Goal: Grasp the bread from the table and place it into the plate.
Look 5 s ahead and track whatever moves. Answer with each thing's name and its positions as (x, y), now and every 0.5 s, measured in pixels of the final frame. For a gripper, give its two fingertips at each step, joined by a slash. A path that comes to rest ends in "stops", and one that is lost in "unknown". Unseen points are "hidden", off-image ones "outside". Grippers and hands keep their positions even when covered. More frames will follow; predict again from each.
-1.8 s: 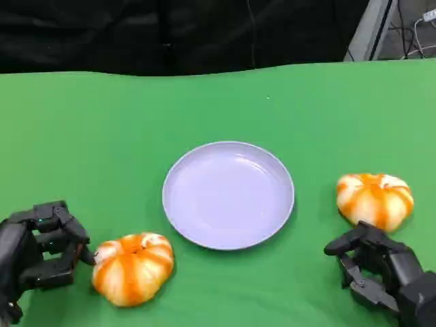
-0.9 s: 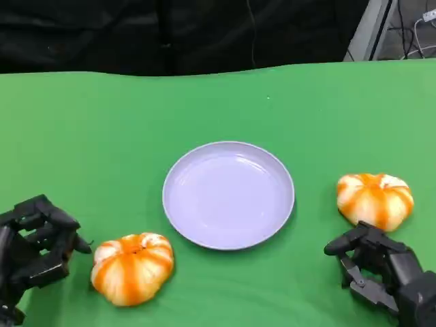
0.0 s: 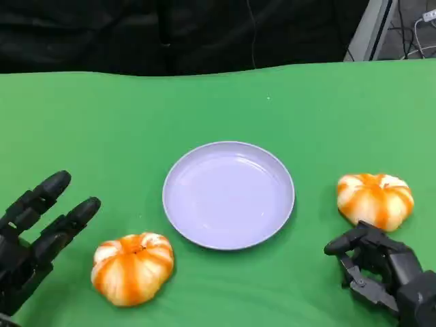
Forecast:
orange-striped bread bun: (133, 268) (133, 268) (133, 268) (133, 268) (132, 267) (135, 265) (137, 266) (135, 268) (135, 267) (134, 260) (133, 250)
left gripper: (67, 236)/(69, 174) (71, 234)/(72, 173) (123, 255)/(126, 183) (131, 277)/(141, 200) (135, 293)/(150, 224) (142, 293)/(158, 231) (144, 299)/(161, 233) (135, 306)/(162, 237) (131, 300)/(163, 242) (134, 291)/(160, 237) (137, 281)/(157, 229)

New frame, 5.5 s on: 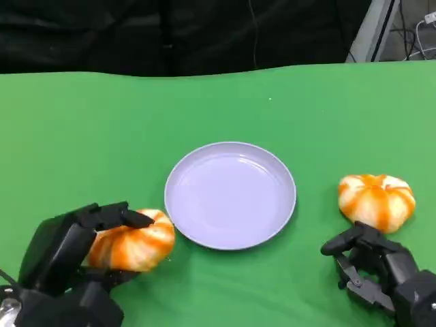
orange-striped bread bun: (131, 241) (134, 209) (153, 194) (162, 190) (206, 178) (228, 175) (223, 185) (209, 208) stops
left gripper: (141, 271)/(154, 221) (143, 241)/(159, 188) (164, 226)/(178, 173) (173, 223)/(187, 168) (215, 209)/(233, 158) (235, 204)/(255, 155) (228, 214)/(249, 162) (217, 225)/(236, 177) (229, 218)/(240, 159) (173, 207)/(192, 144) (114, 210)/(139, 142)
right gripper: (337, 254)/(321, 251) (336, 254)/(320, 250) (335, 253)/(320, 249) (335, 253)/(320, 249) (330, 250)/(314, 247) stops

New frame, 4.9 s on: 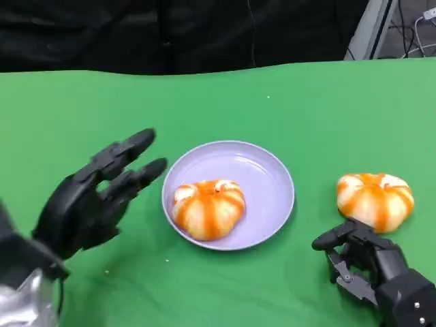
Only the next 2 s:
left gripper: (128, 199)/(153, 131) (58, 257)/(82, 182) (70, 256)/(86, 195) (80, 257)/(93, 209) (81, 261)/(87, 246)

